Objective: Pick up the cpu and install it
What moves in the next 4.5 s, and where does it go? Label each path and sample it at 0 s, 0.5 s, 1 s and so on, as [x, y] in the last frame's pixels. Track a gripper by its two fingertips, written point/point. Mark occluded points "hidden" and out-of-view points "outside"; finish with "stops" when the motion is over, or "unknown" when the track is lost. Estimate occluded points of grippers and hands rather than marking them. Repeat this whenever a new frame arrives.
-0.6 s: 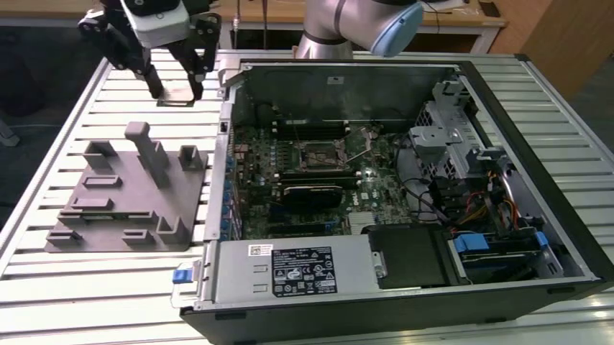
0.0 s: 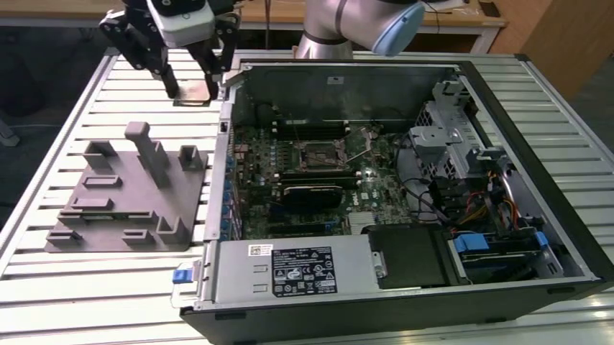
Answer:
square silver CPU: [192, 94] [201, 93] [210, 93] [220, 92] [230, 92] [240, 91] [251, 91] [264, 91] [274, 91] [280, 91]
gripper: [217, 102]/[183, 101] [225, 102]/[191, 101] [234, 102]/[200, 101] [243, 102]/[209, 101] [252, 101]/[219, 100] [262, 101]/[229, 100] [272, 101]/[239, 100] [284, 101]/[251, 100] [294, 101]/[260, 100] [303, 101]/[270, 100]

